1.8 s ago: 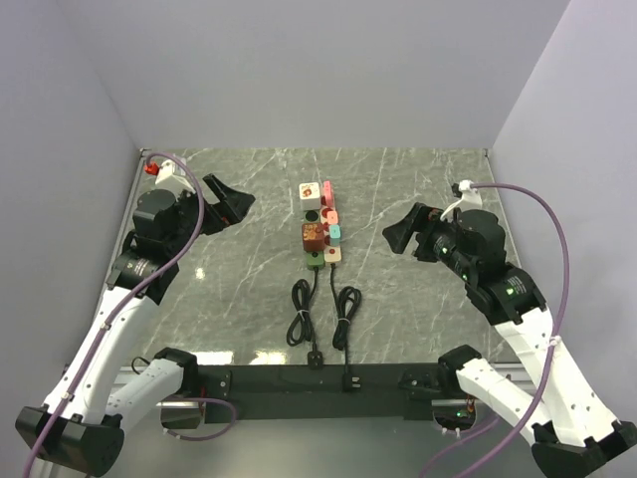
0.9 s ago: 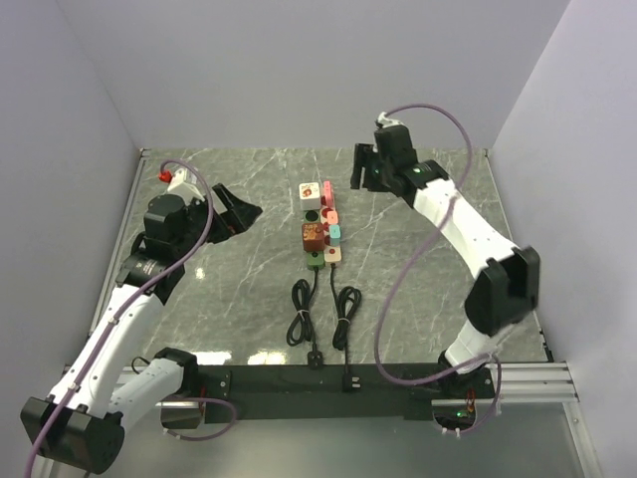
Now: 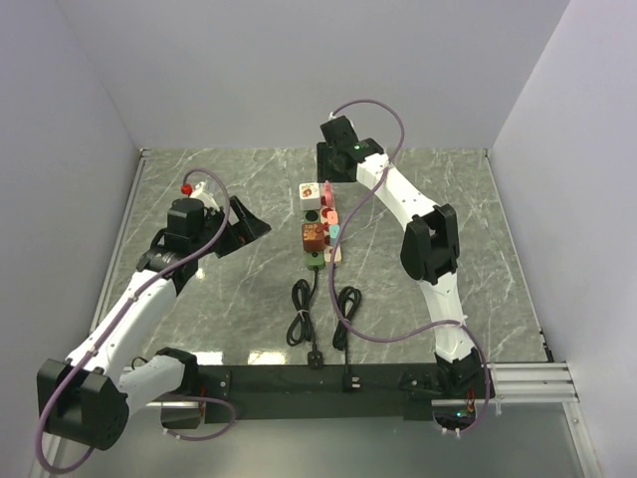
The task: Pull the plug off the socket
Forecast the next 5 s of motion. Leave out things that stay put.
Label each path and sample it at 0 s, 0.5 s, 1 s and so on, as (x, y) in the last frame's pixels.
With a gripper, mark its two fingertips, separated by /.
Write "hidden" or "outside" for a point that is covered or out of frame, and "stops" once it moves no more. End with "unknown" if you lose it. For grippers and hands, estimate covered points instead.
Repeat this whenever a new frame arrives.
beige power strip with red sockets: (330, 227) (330, 227) (331, 220) (339, 219) (351, 231) (359, 244) (359, 247) stops
flat pink plug: (327, 193) (328, 193) (331, 187) (342, 187) (355, 198) (363, 209) (365, 213) (364, 213) (371, 212) (406, 242) (446, 280)
small salmon plug: (332, 217) (332, 217) (335, 212) (344, 213) (357, 225) (364, 237) stops
small teal plug: (334, 234) (335, 234) (337, 229) (346, 230) (357, 241) (363, 253) (363, 257) stops
robot's left gripper: (245, 239)/(269, 226) (251, 242)/(274, 229) (258, 246)/(280, 234) (279, 235)/(303, 225) (315, 224)/(339, 221) (352, 240)/(352, 240) (355, 240)/(355, 240) (355, 239)/(355, 239) (361, 239)/(361, 239) stops
robot's right gripper: (322, 181)/(339, 180) (325, 195)/(337, 194) (331, 190)/(335, 190) (337, 184)/(341, 184) (357, 197)/(361, 197) (363, 215)/(367, 216) (360, 217)/(364, 218) (360, 217)/(365, 218) (368, 218)/(372, 218) (390, 210)/(394, 212) (455, 278)/(458, 282)

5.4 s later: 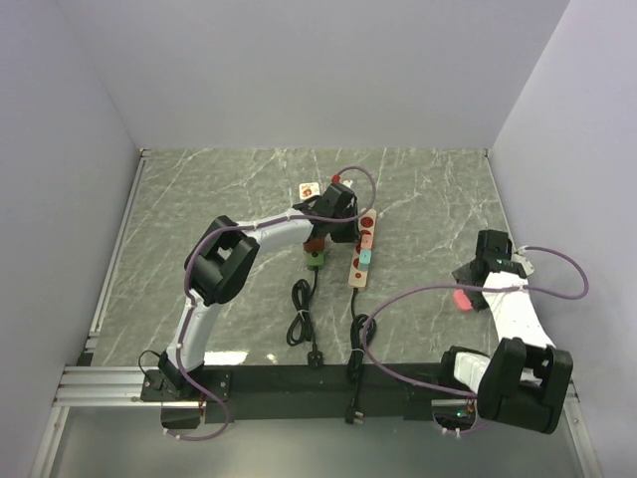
beige power strip with red sockets: (363, 248) (363, 248) (363, 248) (363, 248) (363, 248) (365, 248) (375, 246) stops
small salmon plug: (366, 241) (366, 241) (366, 241) (367, 241) (367, 242) (369, 242) (379, 240) (379, 239) (390, 241) (436, 264) (449, 284)
small teal plug: (364, 259) (364, 259) (364, 259) (365, 259) (365, 259) (367, 259) (375, 257) stops
robot's left gripper: (362, 240)/(362, 240) (358, 240)/(358, 240) (349, 261)/(349, 261) (356, 248)/(356, 248) (358, 255)/(358, 255) (360, 253)/(360, 253) (370, 250)/(370, 250) (372, 250)/(372, 250) (373, 250)/(373, 250) (370, 249)/(370, 249) (357, 260)/(357, 260)
robot's right gripper: (461, 283)/(474, 303) (426, 236)/(448, 256) (368, 227)/(389, 236) (360, 237)/(375, 241) (361, 244)/(371, 247) (361, 244)/(371, 247) (372, 242)/(382, 244) (375, 240)/(385, 242) (373, 227)/(383, 230) (432, 270)/(440, 276) (445, 272)/(460, 289)

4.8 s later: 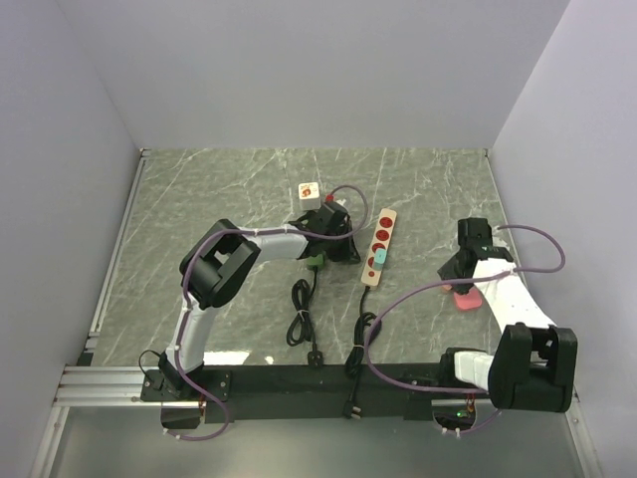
beige power strip with red sockets: (379, 247) (379, 247) (379, 247) (379, 247) (379, 247) (380, 247) (383, 244) (384, 241) (382, 234) (367, 230) (363, 234)
small teal plug: (379, 258) (379, 258) (379, 258) (379, 258) (379, 258) (382, 259) (385, 257) (386, 254) (385, 251) (372, 244) (369, 246)
robot's left gripper: (359, 259)/(359, 259) (356, 261)/(356, 261) (357, 258)/(357, 258) (358, 260)/(358, 260) (371, 262)/(371, 262) (379, 274)/(379, 274) (382, 273)/(382, 273) (382, 270)/(382, 270) (383, 271)/(383, 271) (356, 246)/(356, 246) (357, 241)/(357, 241)
robot's right gripper: (445, 279)/(454, 287) (437, 258)/(452, 273) (382, 244)/(400, 251) (374, 256)/(384, 259) (374, 256)/(383, 259) (375, 256)/(384, 258) (380, 253)/(389, 256) (382, 251)/(391, 254) (381, 249)/(390, 252) (367, 241)/(376, 243) (364, 243)/(373, 245)

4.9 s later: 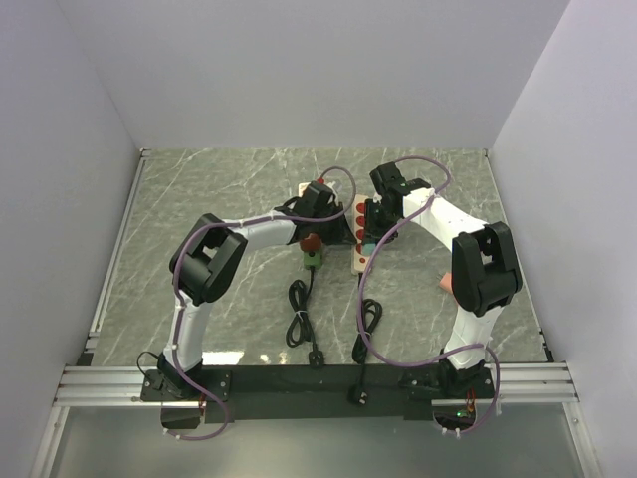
beige power strip with red sockets: (362, 234) (364, 235) (374, 235) (382, 234) (383, 241) (384, 241) (384, 241) (384, 241) (389, 242) (375, 241) (236, 190)
small teal plug: (369, 246) (370, 246) (380, 244) (387, 241) (401, 240) (434, 260) (438, 263) (431, 258) stops
robot's left gripper: (356, 241)/(356, 241) (362, 241)/(362, 241) (372, 240)/(372, 240) (377, 241)/(377, 241) (367, 253)/(367, 253) (364, 255)/(364, 255) (354, 255)/(369, 254) (374, 251)/(396, 257) (371, 264)/(384, 269) (357, 259)/(371, 264) (239, 214)/(257, 211)
robot's right gripper: (364, 243)/(373, 244) (365, 243)/(374, 245) (375, 240)/(384, 241) (380, 239)/(390, 240) (387, 208)/(397, 211) (439, 258)/(448, 264) (443, 245)/(465, 267) (445, 226)/(467, 252) (442, 225)/(464, 251) (443, 224)/(464, 250) (437, 223)/(458, 249)

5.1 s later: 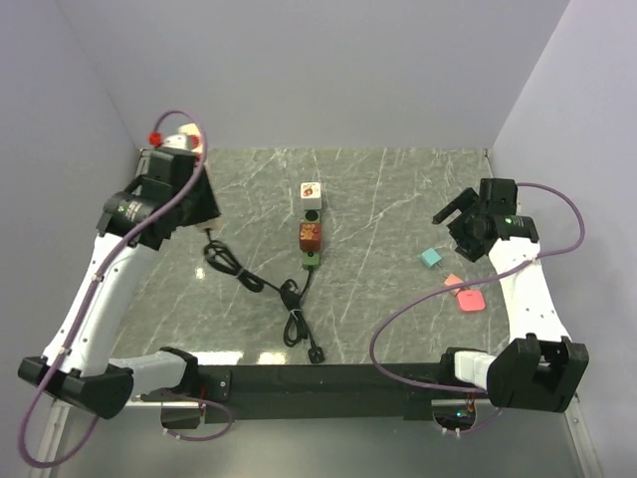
beige power strip with red sockets: (199, 176) (179, 202) (180, 207) stops
green power strip: (312, 233) (312, 233) (312, 233) (312, 233) (312, 233) (315, 235) (326, 243) (339, 250) stops
red-brown cube plug: (311, 237) (311, 237) (311, 237) (311, 237) (311, 237) (315, 240) (329, 248) (342, 255) stops
white cube plug: (311, 195) (311, 195) (311, 195) (311, 195) hidden hidden (321, 204) (334, 211) (335, 212) stops
robot's left gripper: (197, 211)/(215, 206) (176, 224)/(192, 219) (180, 228)/(194, 223) (174, 223)/(204, 210) (208, 216)/(239, 203) (231, 231)/(261, 218) (272, 241)/(293, 232) (318, 240)/(318, 240) (345, 241)/(345, 241) (352, 244)/(352, 244) (352, 246)/(352, 246)
robot's right gripper: (435, 222)/(456, 247) (410, 221)/(434, 240) (370, 220)/(398, 229) (317, 217)/(347, 218) (297, 228)/(327, 229) (300, 235)/(321, 236) (320, 246)/(341, 244) (332, 254)/(352, 252) stops

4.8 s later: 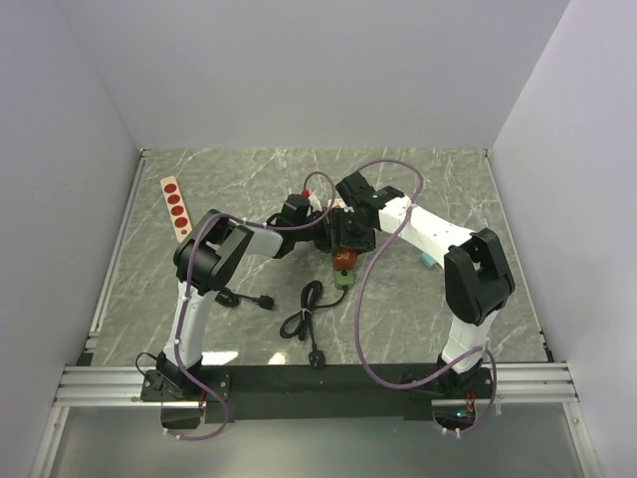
red-brown cube plug: (344, 256) (347, 257) (349, 258) (348, 258) (348, 258) (349, 248) (386, 245) (423, 237) (432, 244) (431, 221) hidden
robot's left gripper: (353, 245)/(353, 245) (353, 246)/(353, 246) (354, 247)/(354, 247) (354, 248)/(354, 248) (354, 248)/(354, 248) (355, 248)/(355, 248) (355, 249)/(355, 249) (355, 256)/(355, 256) (332, 266)/(332, 266) (319, 255)/(319, 255) (317, 251)/(317, 251)
robot's right gripper: (335, 252)/(355, 252) (338, 252)/(359, 252) (340, 254)/(361, 254) (333, 252)/(360, 254) (335, 255)/(356, 256) (337, 244)/(359, 245) (354, 238)/(376, 240) (416, 230)/(435, 240) (427, 235)/(447, 248) (395, 196)/(422, 206) (327, 200)/(354, 200)

